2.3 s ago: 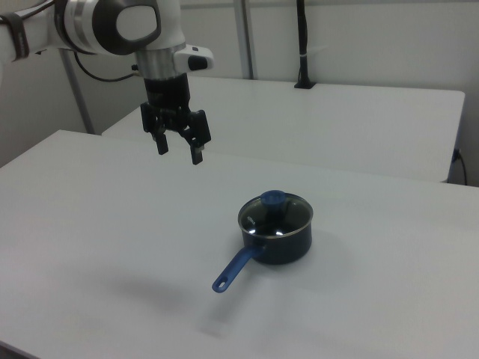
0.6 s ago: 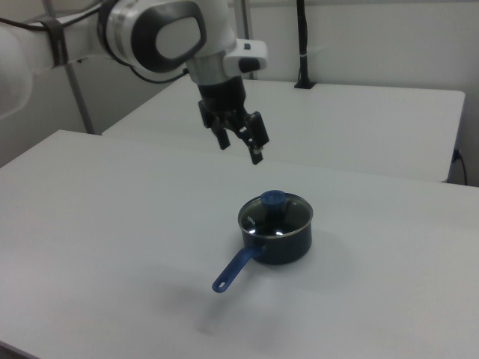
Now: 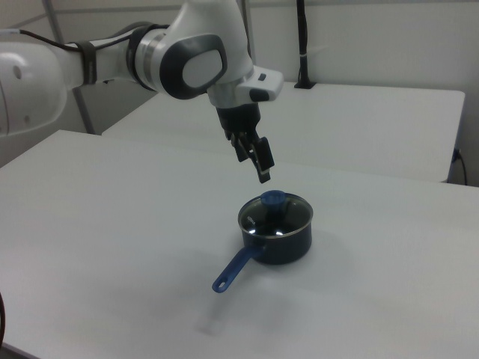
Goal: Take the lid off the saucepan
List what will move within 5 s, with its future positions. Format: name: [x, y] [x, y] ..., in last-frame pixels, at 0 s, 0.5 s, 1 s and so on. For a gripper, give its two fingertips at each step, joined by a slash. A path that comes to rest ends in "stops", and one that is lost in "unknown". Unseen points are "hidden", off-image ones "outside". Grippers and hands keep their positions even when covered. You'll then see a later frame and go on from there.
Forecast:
glass lid with blue knob: [275, 214] [275, 214] [275, 214] [275, 214] [275, 214] [275, 214] [275, 214] [275, 214] [276, 210] [277, 207] [272, 200]
gripper: [266, 180]/[245, 161] [269, 189]/[259, 166] [277, 198]/[265, 177] [279, 205]/[267, 185] [276, 215]/[263, 197] [285, 203]/[274, 187] [286, 202]/[274, 186] [283, 207]/[271, 190] [282, 208]/[272, 194] [283, 206]/[274, 194] [282, 192]/[273, 179]

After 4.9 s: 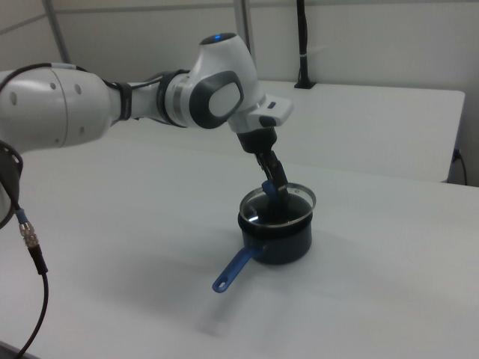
glass lid with blue knob: [278, 204] [258, 189] [232, 183] [201, 186] [188, 194] [174, 202] [161, 210] [151, 222] [140, 235] [139, 242] [140, 246]
gripper: [284, 195]/[275, 183] [263, 180]/[254, 168] [235, 167]/[224, 156] [208, 176]/[196, 167] [192, 188]/[178, 180] [189, 188]/[175, 181] [172, 197]/[156, 190] [152, 216]/[135, 209] [147, 224]/[131, 216] [149, 235]/[134, 227] [148, 238]/[134, 229]

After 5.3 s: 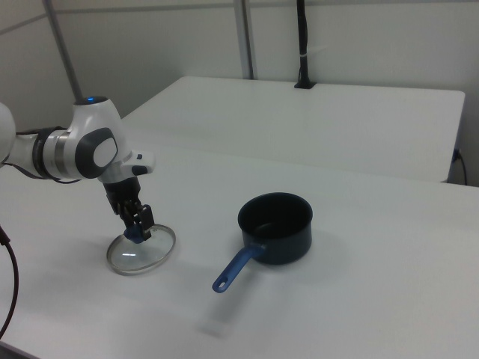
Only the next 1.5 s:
gripper: [147, 237]/[133, 229] [150, 245]/[130, 234] [150, 222]/[128, 212] [173, 173]/[143, 162]

